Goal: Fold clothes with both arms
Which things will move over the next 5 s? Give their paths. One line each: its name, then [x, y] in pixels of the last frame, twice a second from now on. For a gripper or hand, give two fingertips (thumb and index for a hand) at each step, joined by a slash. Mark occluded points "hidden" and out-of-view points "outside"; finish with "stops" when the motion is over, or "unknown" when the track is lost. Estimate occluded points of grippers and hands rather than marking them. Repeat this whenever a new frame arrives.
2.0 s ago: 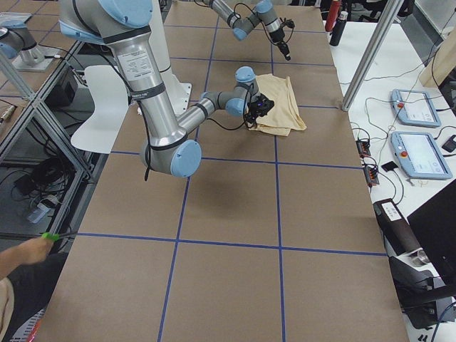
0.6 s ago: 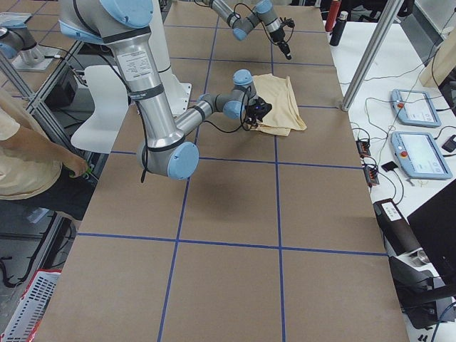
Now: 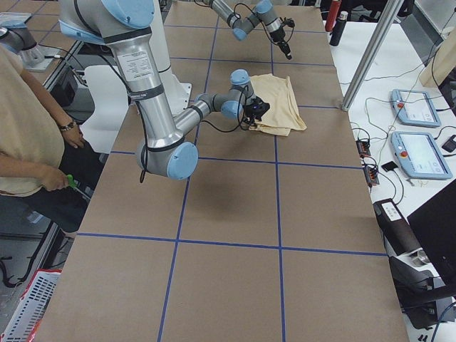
pale yellow shirt: [276, 105] [272, 106] [268, 107] [258, 108] [245, 110] [234, 112] stops
hand on the left: [67, 179]/[67, 186] [70, 167]/[69, 175] [74, 155]/[71, 164] [79, 150]/[77, 159] [86, 150]/[83, 157] [91, 149]/[89, 155] [91, 150]/[89, 157] stops
hand on the right: [75, 147]/[83, 146] [76, 148]/[81, 150] [77, 149]/[80, 155] [81, 148]/[84, 156] [87, 146]/[89, 155] [91, 145]/[93, 155] [92, 147]/[93, 156] stops
robot's left gripper: [289, 59]/[290, 60] [289, 59]/[290, 60] [288, 59]/[290, 60] [288, 59]/[290, 61] [286, 58]/[288, 59] [278, 57]/[280, 57] [261, 65]/[263, 66] [248, 77]/[250, 78] [241, 81]/[243, 83] stops
robot's right gripper: [260, 121]/[255, 126] [257, 120]/[256, 120] [246, 115]/[246, 115] [220, 112]/[220, 112] [195, 106]/[194, 106] [186, 106]/[182, 109] [215, 99]/[203, 109] [240, 105]/[227, 116] [243, 108]/[230, 119] stops

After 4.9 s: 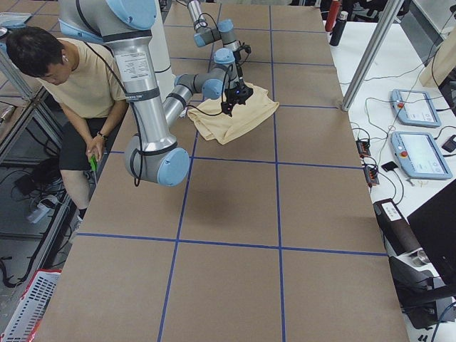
pale yellow shirt: [234, 112] [234, 112] [234, 112] [241, 107] [251, 101] [261, 94] stops
robot's left gripper: [241, 82]/[242, 84] [241, 81]/[242, 83] [241, 82]/[241, 83] [245, 79]/[246, 79] [272, 71]/[272, 71] [295, 68]/[295, 68] [294, 59]/[296, 62] [292, 53]/[294, 56] stops
robot's right gripper: [243, 105]/[231, 116] [244, 103]/[232, 114] [244, 102]/[232, 114] [244, 102]/[232, 113] [247, 101]/[235, 112] [252, 92]/[240, 103] [246, 88]/[232, 96] [242, 89]/[228, 94] [241, 89]/[228, 94] [231, 91]/[217, 94] [228, 95]/[214, 98]

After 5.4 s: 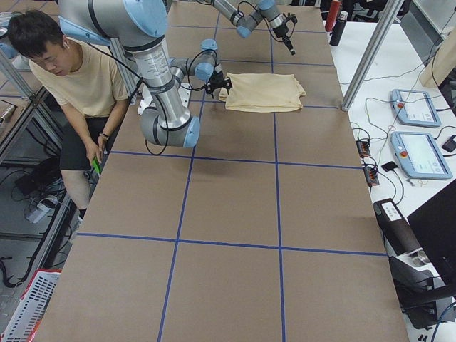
hand on the left: [98, 155]/[93, 165] [96, 156]/[91, 165] [93, 156]/[88, 166] [91, 157]/[86, 166] [90, 158]/[85, 167] [89, 159]/[84, 167] [88, 158]/[83, 167] [88, 157]/[83, 167] [88, 158]/[84, 168] [90, 162]/[85, 170] [91, 165]/[85, 172]
hand on the right: [98, 146]/[99, 155] [96, 147]/[96, 156] [94, 148]/[94, 158] [92, 149]/[92, 158] stops
robot's left gripper: [292, 53]/[294, 55] [292, 53]/[294, 55] [292, 52]/[294, 55] [292, 52]/[294, 55] [292, 52]/[293, 55] [291, 52]/[293, 55] [291, 52]/[293, 55] [283, 49]/[284, 50] [256, 54]/[261, 52] [233, 67]/[241, 65] [223, 74]/[232, 73]
robot's right gripper: [228, 95]/[214, 98] [230, 95]/[216, 98] [231, 94]/[217, 98] [231, 95]/[218, 99] [230, 97]/[221, 99] [227, 98]/[226, 98] [227, 97]/[227, 97] [225, 98]/[225, 98] [224, 99]/[224, 99] stops

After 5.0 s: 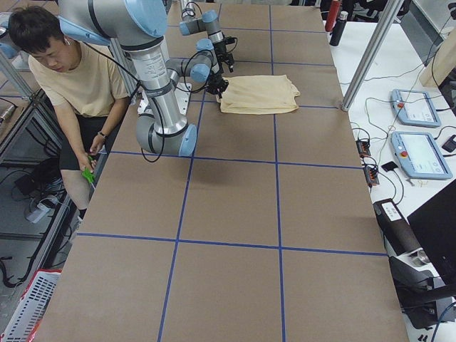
pale yellow shirt: [258, 95] [258, 95] [258, 95] [258, 95] [255, 94] [253, 94] [253, 94] [258, 92] [263, 91] [266, 91] [268, 91]
hand on the left: [91, 165]/[85, 172] [87, 164]/[81, 172] [81, 161]/[75, 170] [76, 158]/[69, 167] [73, 155]/[66, 163] [70, 152]/[62, 158] stops
hand on the right: [90, 149]/[90, 155] [88, 151]/[88, 158] [84, 154]/[84, 164] [81, 158]/[81, 168] [80, 159]/[81, 170] [79, 160]/[82, 171] [78, 161]/[83, 172] [78, 161]/[84, 172] [79, 161]/[84, 172] [79, 161]/[85, 171] [79, 160]/[87, 169]
robot's left gripper: [223, 74]/[232, 73] [218, 78]/[225, 78] [217, 80]/[223, 80] [219, 80]/[220, 80] [219, 78]/[219, 78] [214, 64]/[214, 64] [226, 57]/[226, 57] [242, 61]/[242, 61] [266, 62]/[267, 62] [276, 62]/[276, 62] [279, 64]/[282, 63]
robot's right gripper: [221, 98]/[221, 98] [221, 98]/[221, 98] [221, 98]/[221, 98] [221, 99]/[221, 99] [220, 98]/[220, 98] [217, 91]/[217, 91] [236, 85]/[236, 85] [260, 83]/[260, 83] [275, 86]/[275, 86] [285, 87]/[285, 88] [301, 81]/[292, 87]

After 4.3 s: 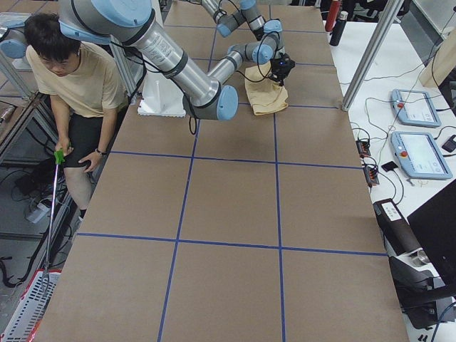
robot's left gripper: [274, 60]/[274, 60] [278, 64]/[279, 64] [283, 59]/[286, 59] [287, 49]/[289, 49] [286, 26]/[285, 31] [281, 2]/[275, 8] outside outside outside stops
robot's right gripper: [282, 86]/[281, 86] [292, 85]/[287, 89] [311, 79]/[298, 89] [321, 105]/[312, 117] [329, 144]/[326, 160] [321, 191]/[323, 214] [294, 216]/[298, 242] [283, 214]/[286, 240] [280, 222]/[282, 248] [277, 208]/[280, 232] [277, 199]/[278, 223]

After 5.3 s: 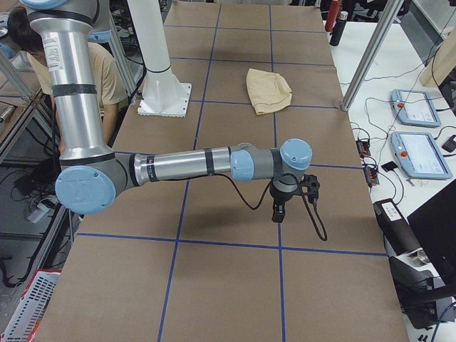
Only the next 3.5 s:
robot's right gripper: [275, 196]/[275, 219] [272, 196]/[273, 218] [268, 203]/[266, 226] [267, 208]/[264, 232] [266, 213]/[266, 237] stops

